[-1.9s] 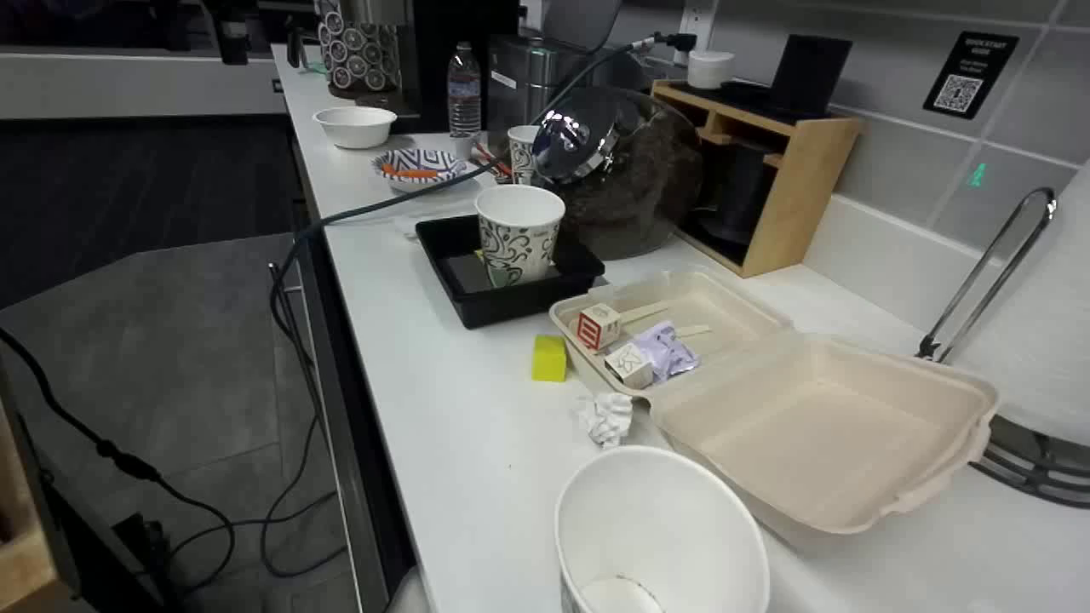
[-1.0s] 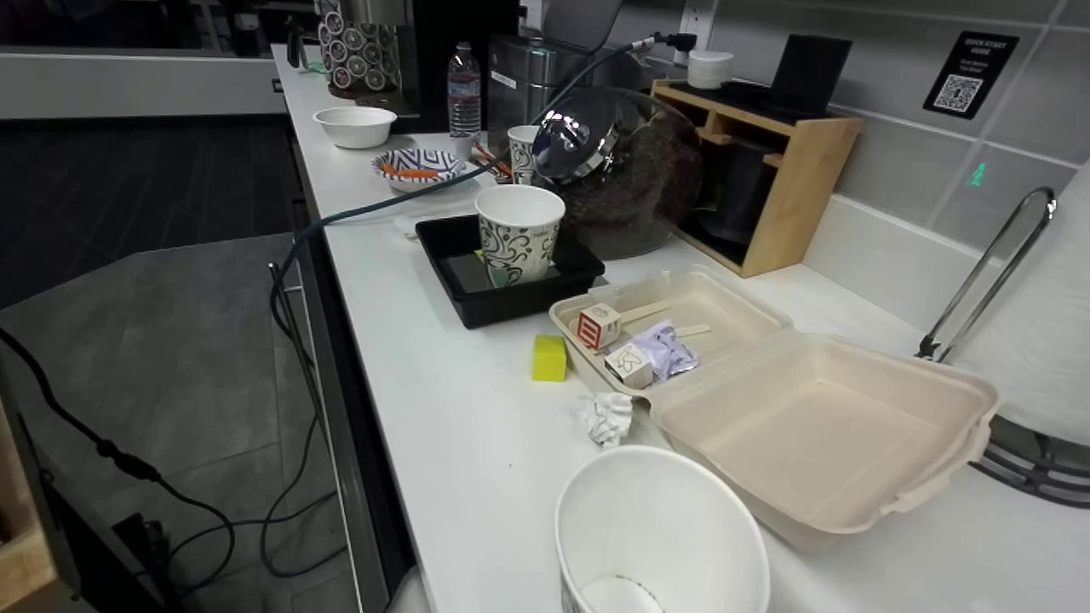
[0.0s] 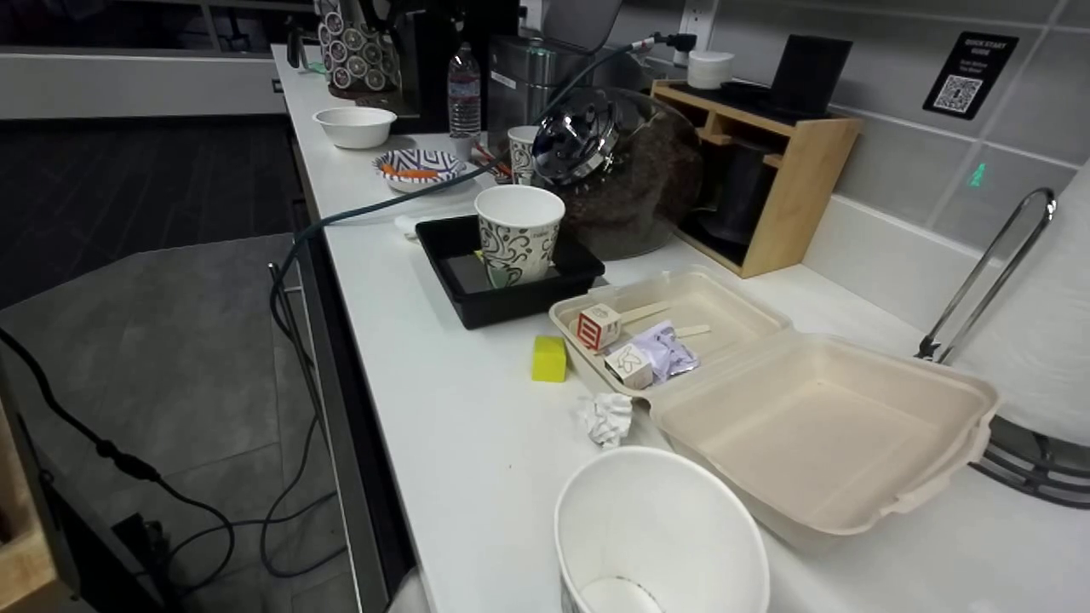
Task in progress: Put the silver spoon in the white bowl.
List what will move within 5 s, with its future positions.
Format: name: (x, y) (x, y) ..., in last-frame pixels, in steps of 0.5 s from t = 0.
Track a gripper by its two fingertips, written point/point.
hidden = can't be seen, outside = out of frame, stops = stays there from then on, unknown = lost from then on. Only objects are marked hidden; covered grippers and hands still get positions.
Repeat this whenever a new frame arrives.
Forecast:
gripper: (458, 46)/(406, 56) (461, 57)/(409, 63) (452, 109)/(404, 106) (471, 143)/(426, 141) (477, 144)/(432, 141) (489, 152)/(447, 148) (497, 167)/(457, 163) (508, 169)/(467, 167) (495, 173)/(464, 171) (486, 174)/(468, 172) (483, 169)/(476, 168)

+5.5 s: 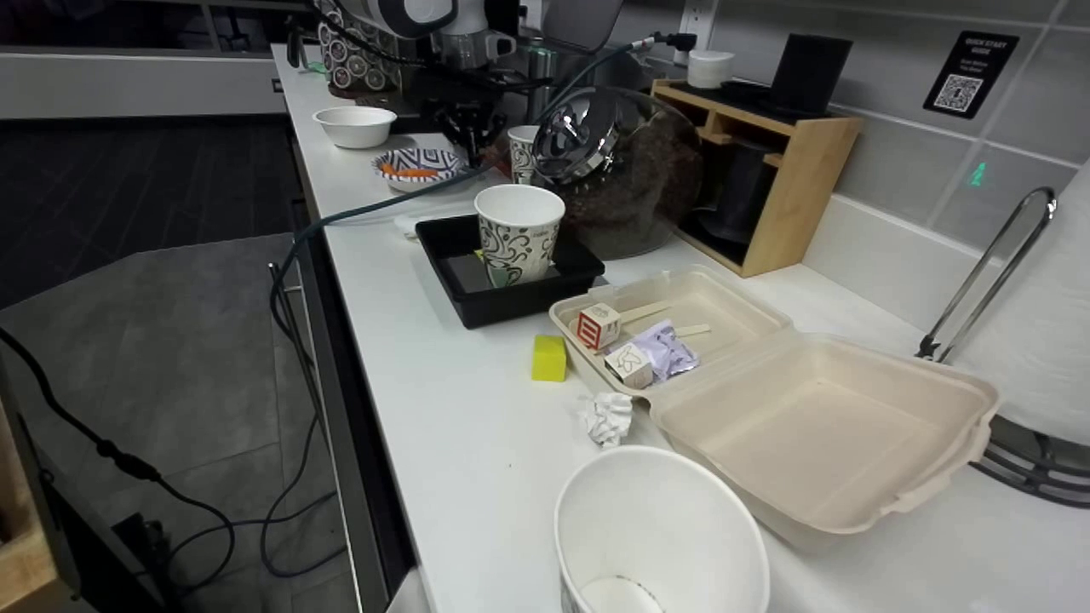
silver spoon: (482, 158) (479, 146) (472, 133) (436, 109) (400, 85) (380, 89) (366, 103) (359, 111) stops
gripper: (479, 165)/(475, 164) (479, 144)/(474, 144) (472, 128)/(468, 128) (421, 70)/(416, 70) (380, 67)/(375, 66) (361, 70)/(356, 70) (354, 80)/(350, 80) (358, 109)/(354, 109) (367, 118)/(352, 116) (390, 73)/(350, 69) (359, 80)/(305, 74)

